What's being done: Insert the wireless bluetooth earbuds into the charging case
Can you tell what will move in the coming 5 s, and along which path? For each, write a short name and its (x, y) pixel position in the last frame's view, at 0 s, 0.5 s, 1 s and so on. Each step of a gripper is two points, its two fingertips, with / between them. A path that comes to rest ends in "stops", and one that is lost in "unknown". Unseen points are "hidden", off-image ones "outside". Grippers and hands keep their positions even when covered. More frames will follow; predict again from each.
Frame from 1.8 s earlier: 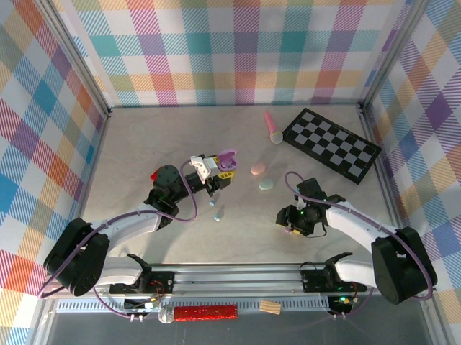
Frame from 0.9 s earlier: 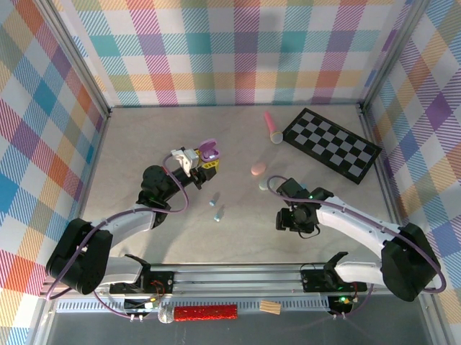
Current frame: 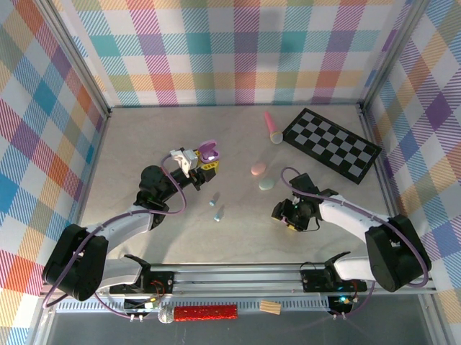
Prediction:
purple earbud: (285, 221) (281, 219) (273, 213) (277, 212) (277, 213) (277, 213) (276, 215) stops
robot's right gripper: (275, 217)/(287, 224) (270, 215)/(281, 222) (260, 206)/(270, 213) (266, 197)/(278, 202) (272, 193)/(283, 199) (270, 206)/(280, 212) (267, 210)/(277, 216) (269, 203)/(278, 208) (268, 207)/(275, 212) (268, 210)/(274, 213) (271, 212)/(274, 214)

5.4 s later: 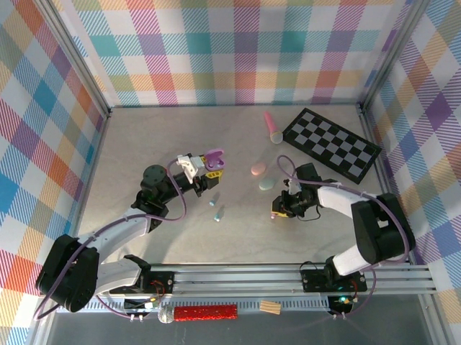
purple charging case: (214, 160) (230, 166) (244, 173) (248, 175) (249, 176) (249, 176) (249, 176) (249, 177) (249, 174) (249, 167) (249, 163)
purple earbud: (273, 216) (275, 192) (268, 181) (259, 180) (255, 180) (253, 180) (252, 179) (252, 181) hidden hidden hidden
robot's left gripper: (217, 161)/(223, 170) (232, 169)/(237, 178) (248, 177)/(250, 186) (250, 180)/(253, 189) (251, 181)/(253, 189) (251, 181)/(253, 189) (252, 180)/(254, 188) (253, 180)/(255, 189) (253, 175)/(255, 183) (253, 165)/(255, 175) (252, 160)/(256, 170)
robot's right gripper: (272, 211)/(275, 212) (275, 188)/(278, 189) (268, 174)/(271, 175) (259, 175)/(262, 175) (254, 176)/(257, 176) (252, 176)/(256, 176) (252, 174)/(261, 174) (246, 165)/(259, 163) (248, 173)/(260, 170) (250, 161)/(256, 169) (252, 159)/(252, 161)

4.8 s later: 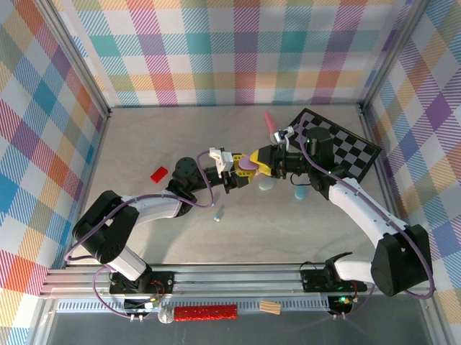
purple charging case: (249, 164) (249, 163) (282, 160) (287, 169) (288, 168) (288, 168) (288, 167) (288, 167) hidden hidden hidden
robot's left gripper: (253, 162)/(256, 172) (251, 157)/(257, 175) (246, 165)/(255, 188) (248, 170)/(257, 194) (237, 174)/(248, 194) (228, 176)/(240, 195) (227, 176)/(238, 196) (230, 175)/(242, 194) (279, 169)/(292, 187) (288, 175)/(304, 190) (287, 182)/(301, 195)
robot's right gripper: (250, 159)/(252, 165) (253, 159)/(254, 161) (286, 157)/(288, 160) (290, 166)/(293, 170) (293, 161)/(305, 170) (291, 186)/(307, 192) (289, 194)/(302, 199) (281, 191)/(296, 196) (321, 181)/(333, 194) (324, 187)/(336, 199) (323, 187)/(336, 199)

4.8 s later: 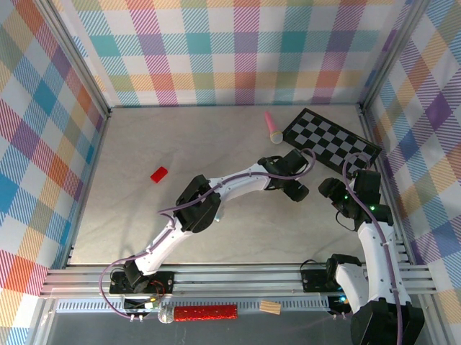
blue charging case: hidden hidden (284, 190) (281, 199) (281, 202) (280, 202) (277, 183) (265, 170) (258, 164) stops
robot's left gripper: (286, 179)/(301, 194) (291, 187)/(297, 193) (278, 192)/(283, 199) (279, 197)/(280, 207) (280, 195)/(281, 205) (280, 197)/(280, 207) (268, 176)/(271, 197) (257, 157)/(262, 177) (257, 159)/(261, 178) (257, 160)/(260, 174) (259, 163)/(262, 177)
robot's right gripper: (323, 187)/(336, 199) (323, 187)/(336, 199) (322, 182)/(333, 193) (294, 190)/(300, 198) (283, 199)/(286, 206) (282, 199)/(283, 202) (281, 185)/(281, 188) (266, 170)/(265, 174) (264, 162)/(263, 165) stops

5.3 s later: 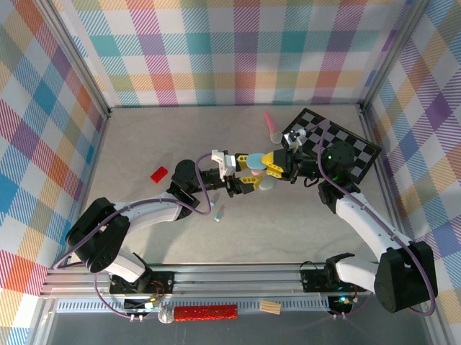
blue charging case: (256, 161) (256, 162) (256, 162) (256, 166) (253, 171) (250, 173) (249, 171) (246, 167) (230, 156) (208, 141) (190, 130)
robot's left gripper: (259, 163)/(262, 177) (259, 159)/(262, 173) (260, 160)/(262, 171) (260, 165)/(262, 174) (254, 173)/(256, 183) (251, 172)/(253, 181) (251, 170)/(253, 179) (248, 170)/(250, 179) (241, 164)/(244, 172) (209, 144)/(214, 150) (191, 134)/(196, 138)
robot's right gripper: (262, 161)/(261, 164) (262, 161)/(261, 165) (262, 162)/(261, 166) (262, 161)/(261, 170) (268, 159)/(279, 155) (250, 180)/(262, 162) (248, 176)/(263, 158) (244, 161)/(261, 145) (248, 162)/(264, 147) (238, 191)/(253, 191) (219, 210)/(230, 210)

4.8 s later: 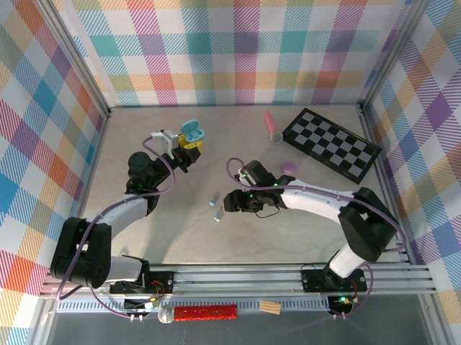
blue charging case: (192, 132) (188, 127) (188, 127) (188, 128) (188, 128) (186, 129) (185, 130) (180, 129) stops
blue earbud: (218, 218) (218, 218) (218, 218) (233, 215) (249, 212) (253, 214) (257, 216) (259, 217) hidden hidden hidden
robot's left gripper: (194, 136)/(200, 141) (190, 133)/(196, 137) (191, 132)/(196, 137) (192, 133)/(197, 137) (191, 133)/(196, 138) (190, 137)/(196, 142) (189, 137)/(195, 143) (182, 134)/(189, 138) stops
robot's right gripper: (225, 208)/(237, 208) (216, 214)/(225, 214) (214, 217)/(220, 217) (214, 217)/(218, 217) (245, 210)/(249, 210) (256, 217)/(261, 216) (256, 211)/(268, 208) (256, 209)/(269, 204) (253, 212)/(261, 209) (255, 216)/(262, 213) (257, 217)/(263, 215)

